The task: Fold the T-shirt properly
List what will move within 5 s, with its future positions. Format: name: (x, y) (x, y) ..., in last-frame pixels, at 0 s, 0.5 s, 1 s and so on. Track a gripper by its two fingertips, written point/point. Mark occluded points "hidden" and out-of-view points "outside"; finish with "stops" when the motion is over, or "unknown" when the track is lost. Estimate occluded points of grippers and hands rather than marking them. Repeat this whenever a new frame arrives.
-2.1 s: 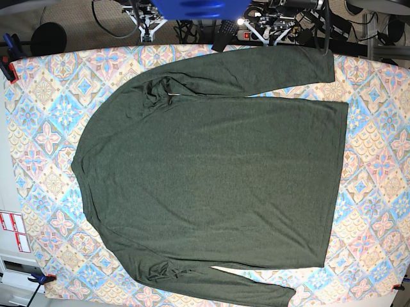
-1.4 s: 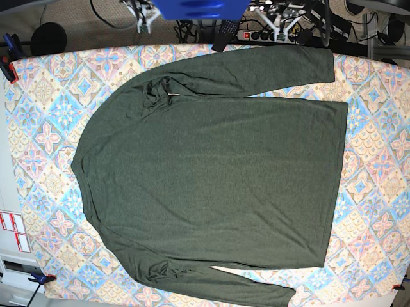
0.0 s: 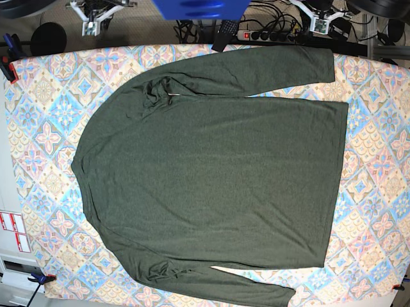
robot's left gripper: (305, 27)/(304, 27) (321, 56)/(315, 55) (349, 70)/(335, 70) (336, 67)/(322, 67) (335, 62)/(321, 62) (325, 64)/(311, 63) (313, 65)/(310, 64) (322, 70)/(320, 70) (325, 79)/(323, 79) stops
robot's right gripper: (108, 22)/(107, 22) (108, 33)/(107, 33) (108, 33)/(107, 33) (108, 33)/(107, 33) (108, 33)/(107, 33) (108, 34)/(108, 34) (109, 34)/(108, 34) (132, 54)/(131, 54) (131, 73)/(131, 73) (103, 101)/(98, 100) (105, 98)/(98, 92)

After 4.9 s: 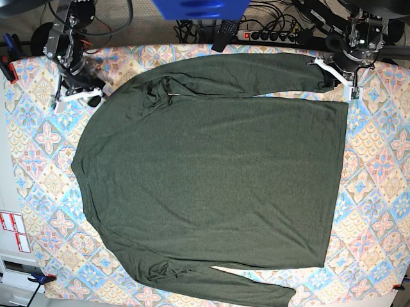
dark green long-sleeved T-shirt: (210, 177) (210, 177) (210, 177) (210, 177) (210, 177) (210, 177) (210, 177) (210, 177) (211, 181) (212, 189) (213, 194)
robot's left gripper: (325, 79)/(323, 79) (325, 79)/(323, 79) (325, 79)/(323, 79) (325, 79)/(323, 79) (325, 79)/(323, 79) (325, 80)/(323, 80) (325, 80)/(323, 80) (325, 80)/(323, 80) (341, 100)/(340, 100) (345, 134)/(343, 134) (351, 144)/(349, 144)
robot's right gripper: (104, 98)/(96, 92) (108, 100)/(100, 94) (123, 102)/(114, 96) (121, 110)/(112, 104) (111, 104)/(102, 96) (117, 106)/(107, 99) (120, 104)/(110, 98) (115, 102)/(115, 101) (123, 102)/(122, 102) (120, 127)/(119, 127) (119, 148)/(118, 147)

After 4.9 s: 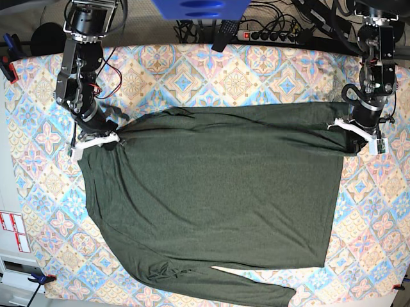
dark green long-sleeved T-shirt: (213, 194) (213, 194) (213, 194) (213, 194) (212, 198) (210, 202) (208, 207) (209, 212) (210, 216) (210, 219) (210, 219)
robot's left gripper: (349, 147)/(348, 147) (347, 128)/(345, 128) (353, 113)/(337, 117) (348, 113)/(332, 117) (325, 117)/(324, 117) (347, 147)/(346, 147) (344, 179)/(343, 179) (343, 197)/(341, 197) (341, 197)/(340, 197) (343, 189)/(342, 189) (334, 182)/(332, 182)
robot's right gripper: (119, 142)/(118, 142) (119, 148)/(118, 147) (120, 146)/(119, 145) (120, 146)/(119, 145) (120, 146)/(119, 146) (120, 146)/(119, 146) (117, 157)/(116, 157) (116, 183)/(116, 182) (115, 179)/(115, 178) stops

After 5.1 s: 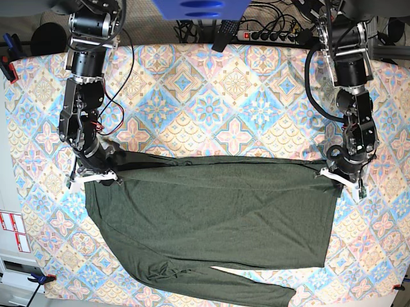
dark green long-sleeved T-shirt: (210, 219) (210, 219) (210, 219) (209, 218) (209, 218) (209, 218) (209, 218) (209, 216) (208, 209) (208, 203) (210, 180)
robot's left gripper: (337, 180)/(331, 181) (345, 170)/(323, 176) (340, 159)/(319, 166) (331, 159)/(309, 164) (328, 164)/(308, 171) (307, 173)/(305, 173) (308, 172)/(306, 173) (308, 172)/(307, 172) (309, 171)/(307, 172) (321, 152)/(320, 153) (331, 123)/(329, 123)
robot's right gripper: (117, 177)/(116, 177) (115, 179)/(114, 178) (124, 160)/(116, 154) (110, 157)/(103, 150) (109, 151)/(102, 144) (109, 150)/(102, 142) (98, 143)/(91, 131) (102, 156)/(96, 143) (105, 157)/(104, 156) (93, 144)/(92, 143) (94, 120)/(93, 119)

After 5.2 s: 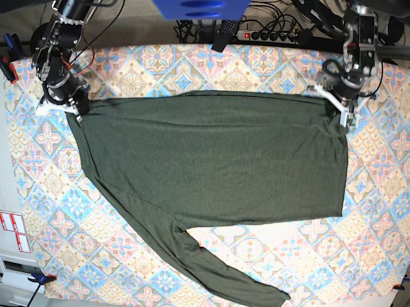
dark green long-sleeved T-shirt: (211, 168) (209, 145) (209, 142) stops
robot's left gripper: (331, 110)/(330, 110) (339, 82)/(337, 82) (335, 81)/(334, 80) (351, 74)/(335, 72) (360, 114)/(343, 114) (366, 143)/(351, 147) (354, 182)/(341, 188) (336, 176)/(323, 182) (343, 173)/(331, 180) (345, 168)/(332, 175) (325, 172)/(313, 176)
robot's right gripper: (90, 108)/(90, 107) (81, 82)/(80, 82) (85, 79)/(83, 76) (76, 79)/(73, 71) (66, 84)/(63, 76) (76, 125)/(72, 117) (98, 138)/(93, 130) stops

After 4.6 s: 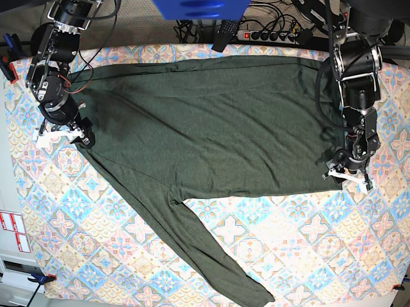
dark green long-sleeved T-shirt: (208, 140) (208, 140) (208, 139) (206, 139) (204, 138) (204, 138) (204, 138) (204, 138) (203, 137) (202, 135) (201, 128)
robot's left gripper: (344, 168)/(331, 175) (321, 173)/(316, 175) (318, 168)/(317, 169) (311, 159)/(309, 159) (315, 145)/(313, 145) (316, 144)/(314, 144) (316, 143)/(314, 143) (316, 144)/(315, 144) (316, 144)/(315, 144) (321, 146)/(320, 146) (338, 142)/(337, 142)
robot's right gripper: (98, 141)/(93, 134) (98, 141)/(93, 134) (96, 167)/(88, 161) (112, 176)/(101, 175) (110, 166)/(99, 166) (108, 165)/(90, 166) (122, 169)/(106, 164) (115, 165)/(107, 163) (104, 165)/(103, 164) (106, 164)/(105, 163) (86, 148)/(85, 148)

